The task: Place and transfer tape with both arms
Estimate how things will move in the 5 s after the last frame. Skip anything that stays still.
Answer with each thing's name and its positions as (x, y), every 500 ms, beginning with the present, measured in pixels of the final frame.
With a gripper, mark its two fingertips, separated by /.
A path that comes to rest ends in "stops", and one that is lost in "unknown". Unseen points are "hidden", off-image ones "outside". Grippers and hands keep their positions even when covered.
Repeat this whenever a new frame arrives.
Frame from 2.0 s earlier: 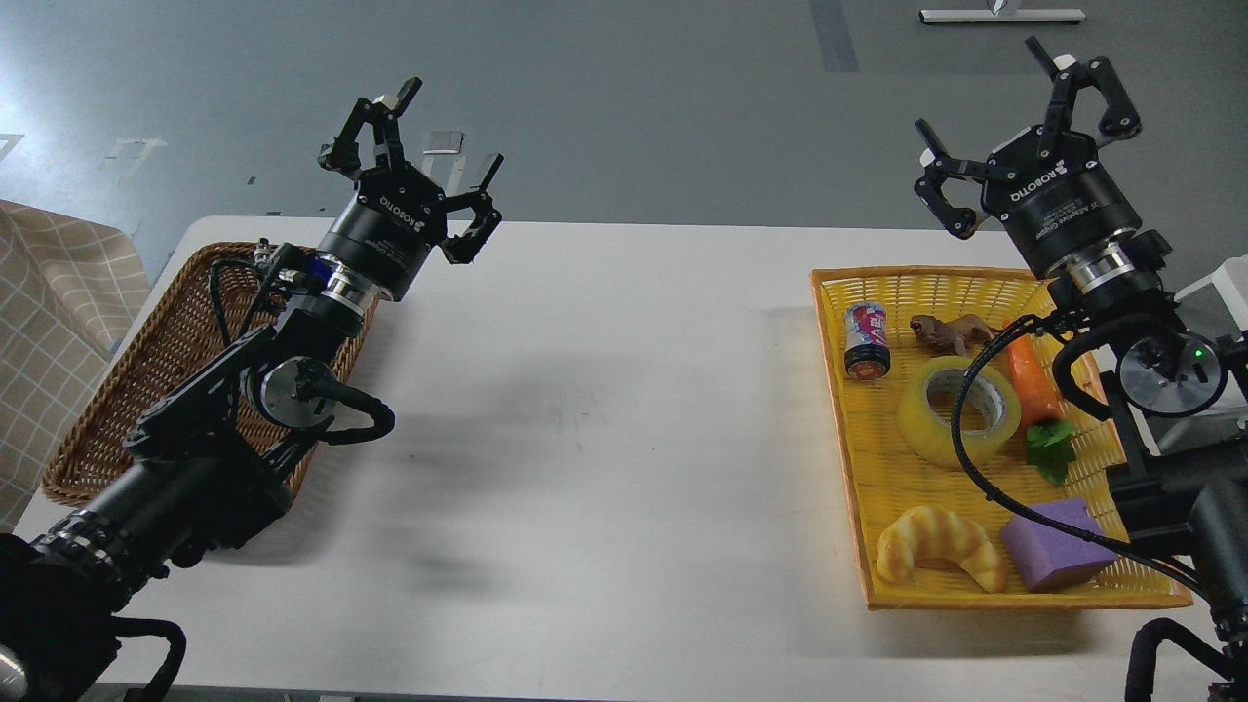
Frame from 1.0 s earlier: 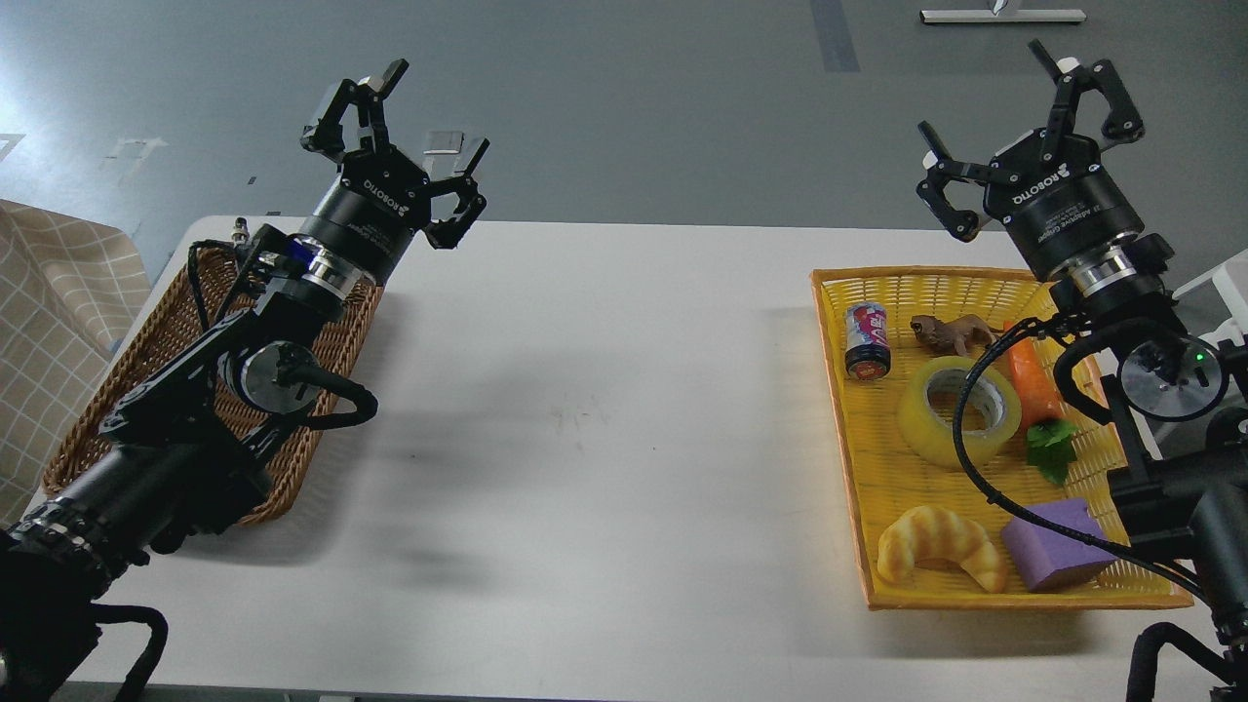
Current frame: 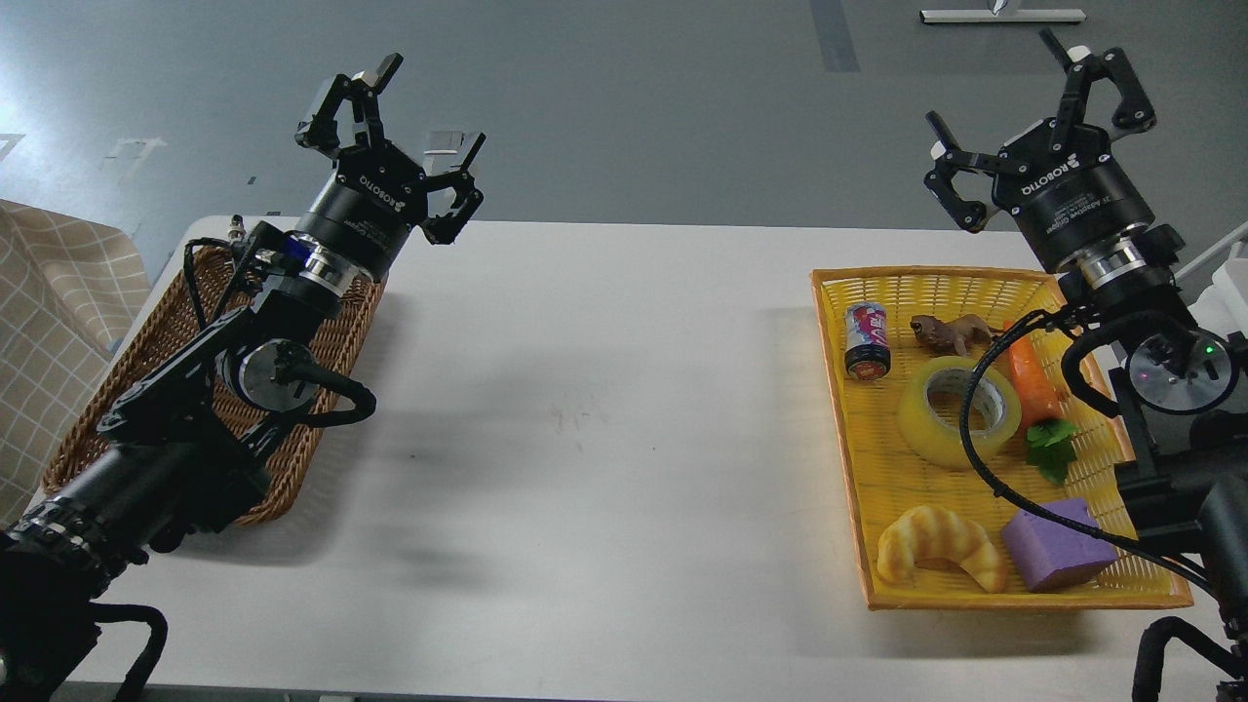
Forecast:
robot's left gripper: (393, 60)/(471, 130) (394, 59)/(472, 130) (394, 50)/(473, 121) (386, 35)/(467, 108) (387, 24)/(468, 98) stops
robot's right gripper: (1047, 31)/(940, 106) (1049, 26)/(942, 102) (1039, 28)/(938, 111) (958, 117)/(928, 212) (982, 205)/(1034, 248) (1029, 266)/(1102, 287) (986, 338)/(1062, 334) (980, 367)/(1055, 357) (968, 378)/(1038, 371) (955, 389)/(1017, 382) (951, 391)/(996, 386)

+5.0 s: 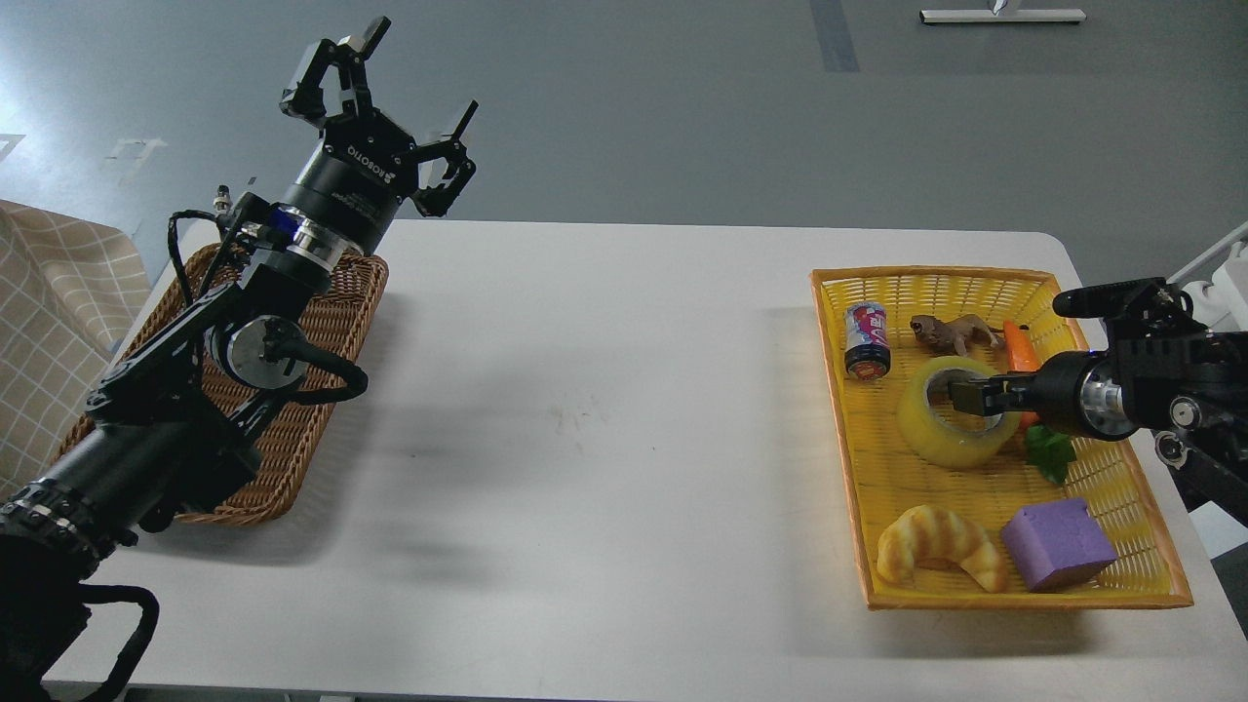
yellow tape roll: (959, 411) (954, 411) (937, 359) (929, 276) (748, 287) (642, 357) (621, 379) (622, 390) (634, 408) stops
robot's left gripper: (380, 24)/(462, 98) (378, 24)/(460, 98) (378, 23)/(461, 97) (375, 18)/(459, 92) (348, 7)/(434, 82) outside/(429, 73) outside/(415, 62) stops
robot's right gripper: (950, 392)/(998, 385) (974, 391)/(974, 391) (966, 345)/(966, 345) (961, 235)/(961, 235) (778, 258)/(778, 258) (663, 335)/(663, 335) (647, 358)/(647, 358) (645, 372)/(645, 372) (657, 387)/(661, 385) (639, 400)/(681, 377) (612, 391)/(674, 355)

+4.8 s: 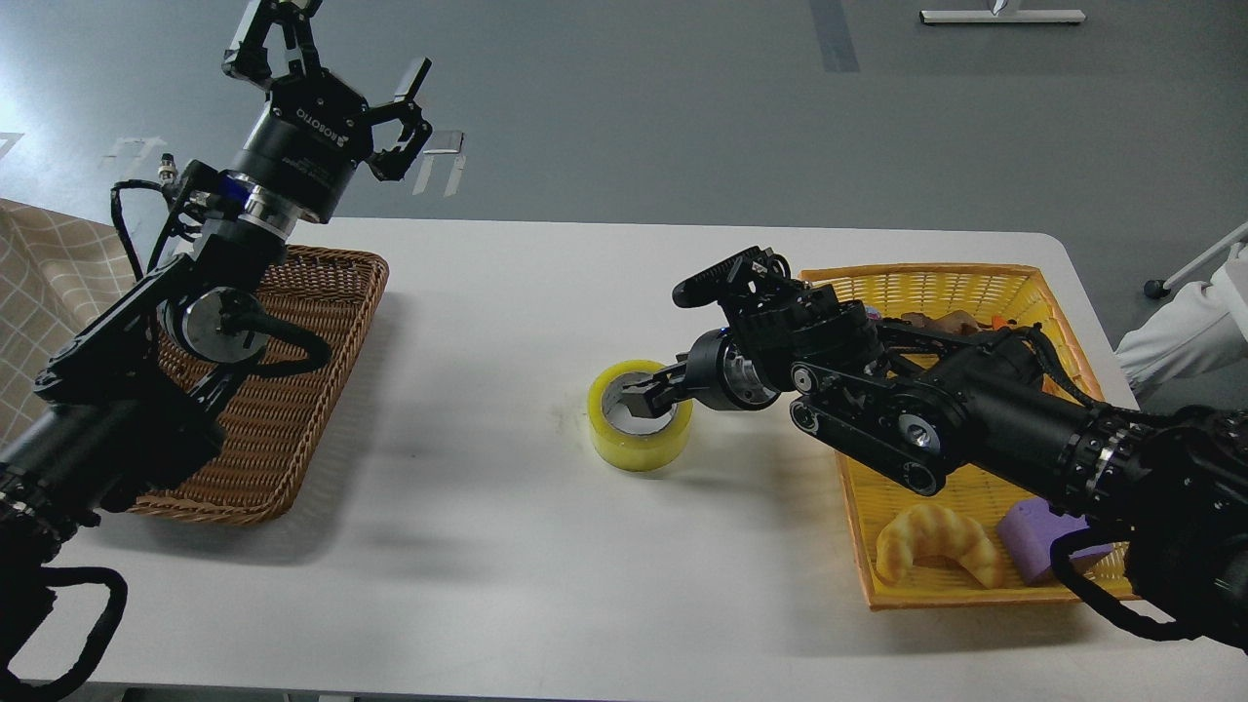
robot's left gripper: outside/(415, 56) outside/(415, 57) outside/(417, 66) outside/(413, 64) outside/(408, 58) outside/(412, 67) (462, 24)/(498, 104) (596, 205)/(543, 184) (613, 277)/(547, 242) (678, 376)/(618, 330) (665, 370)/(603, 331)
robot's right gripper: (624, 400)/(686, 367) (656, 339)/(719, 302) (758, 160)/(822, 167) outside/(922, 10) outside outside/(899, 50) (1006, 4)/(894, 84) (1040, 53)/(931, 127) (1079, 79)/(969, 148) (1078, 90)/(969, 157) (1073, 102)/(965, 167)

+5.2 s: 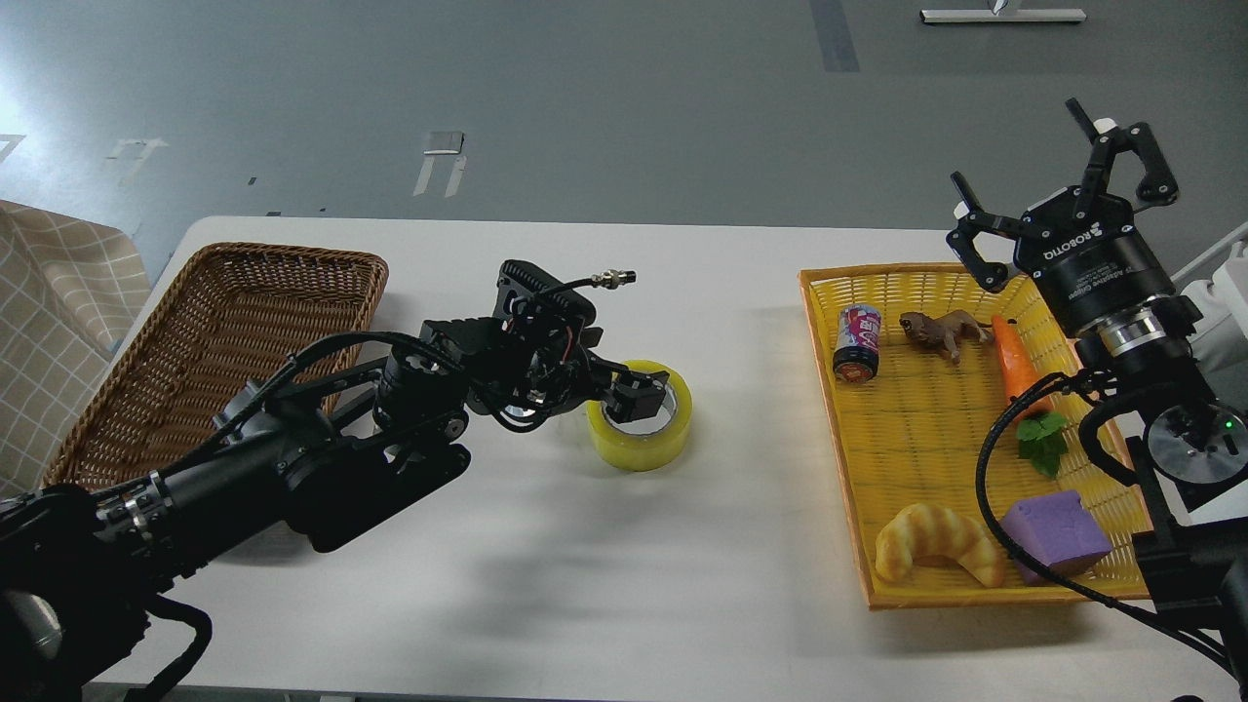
yellow tape roll: (640, 415) (640, 415) (640, 415) (645, 414) (602, 335) (538, 257) (366, 259) (271, 309) (236, 358) (234, 368) (234, 376)
robot's left gripper: (664, 380)/(603, 340) (649, 383)/(602, 352) (641, 384)/(609, 364) (622, 383)/(622, 383) (629, 331)/(629, 331) (502, 225)/(502, 225) (289, 195)/(289, 195) (232, 292)/(232, 292) (191, 340)/(191, 340) (202, 348)/(189, 346) (231, 347)/(160, 337)
robot's right gripper: (1073, 103)/(965, 168) (1072, 111)/(965, 175) (1071, 114)/(965, 178) (1070, 117)/(965, 181) (1072, 119)/(966, 182) (1067, 126)/(962, 189) (1059, 128)/(954, 190) (1050, 131)/(947, 191) (1041, 134)/(939, 194) stops

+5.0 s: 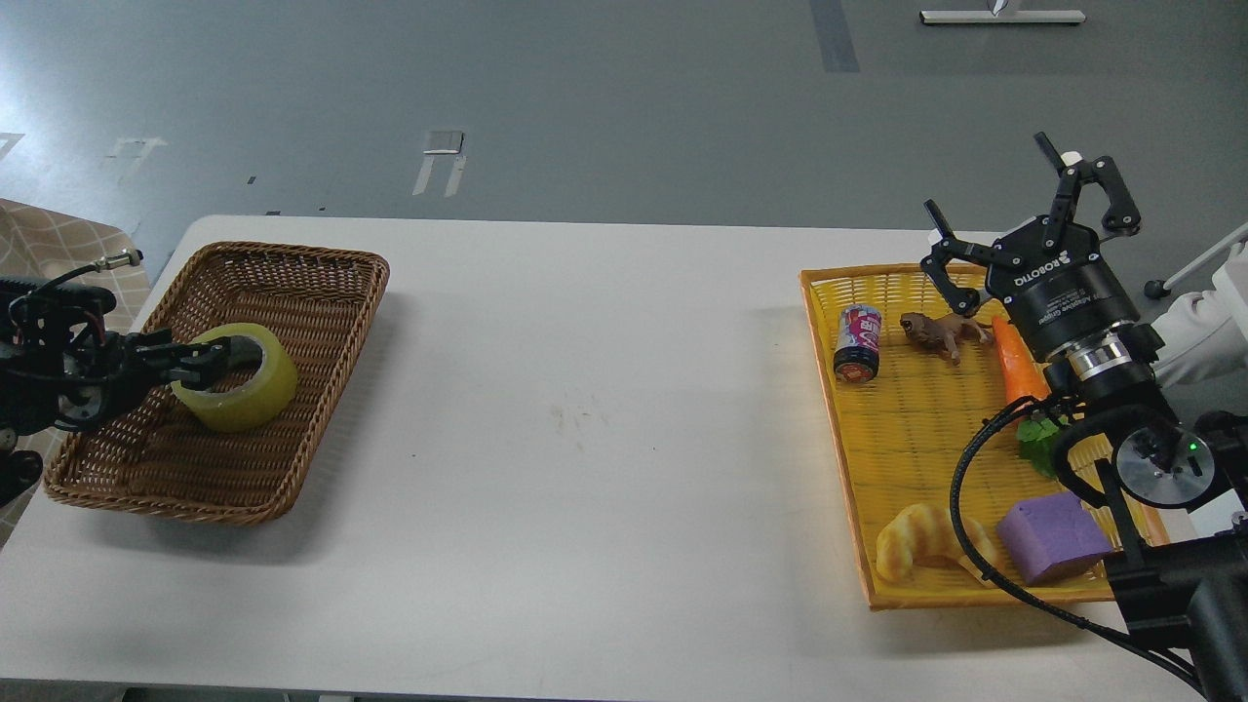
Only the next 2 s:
robot's left gripper: (232, 346)/(160, 337) (286, 82)/(249, 136) outside/(427, 20) outside/(496, 87) (450, 28)/(518, 118)
robot's right gripper: (1041, 136)/(939, 196) (1044, 127)/(940, 188) (1064, 62)/(953, 131) outside/(959, 66) outside/(939, 71)

